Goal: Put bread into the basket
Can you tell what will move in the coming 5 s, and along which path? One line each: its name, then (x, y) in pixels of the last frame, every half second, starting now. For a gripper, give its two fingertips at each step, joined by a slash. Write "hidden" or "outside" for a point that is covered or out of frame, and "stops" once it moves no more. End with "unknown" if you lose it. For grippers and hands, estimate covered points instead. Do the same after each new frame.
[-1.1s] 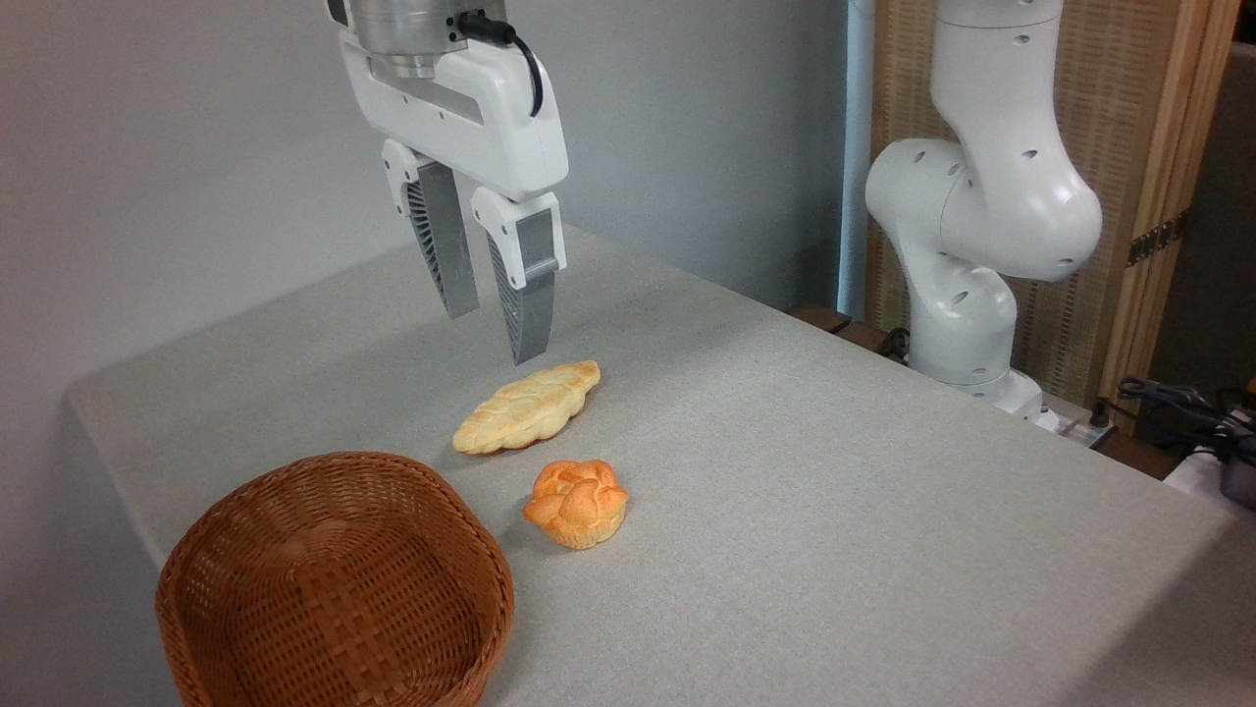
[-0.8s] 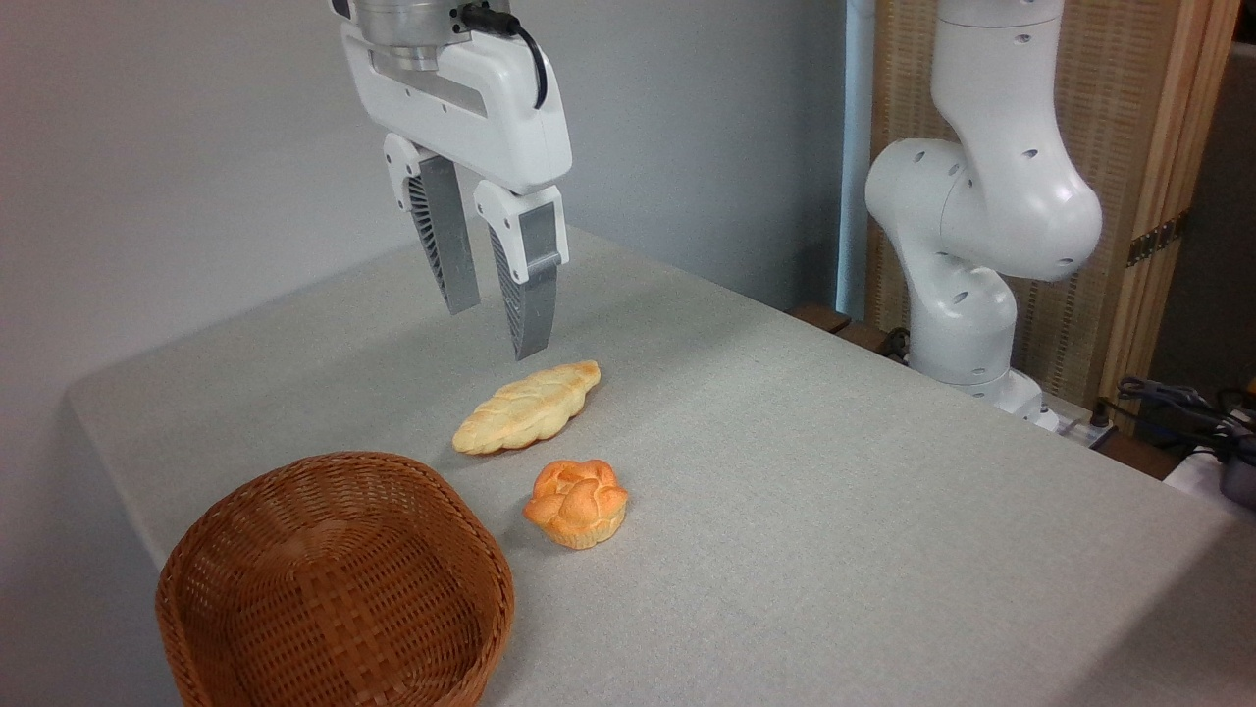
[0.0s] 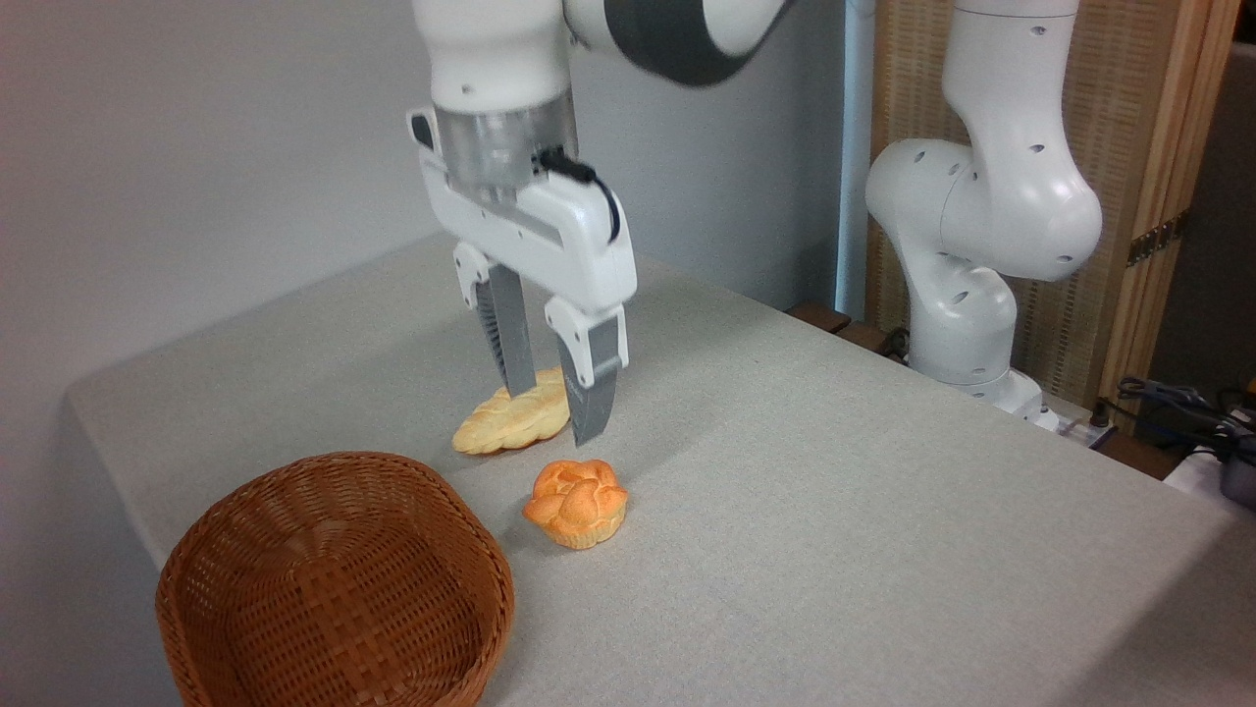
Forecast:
round orange bread roll: (577, 503) (577, 503) (577, 505) (574, 500) (498, 505) (404, 513) (310, 520) (316, 534) stops
white gripper with gray fingers: (522, 391)/(591, 440) (544, 454)/(599, 505) (544, 483)/(593, 530) (549, 486)/(581, 519) (474, 492)/(505, 523) (379, 498)/(414, 532) (285, 505)/(322, 540) (279, 457)/(341, 504) (384, 356)/(454, 402) (452, 318)/(527, 360) (455, 326)/(530, 367)

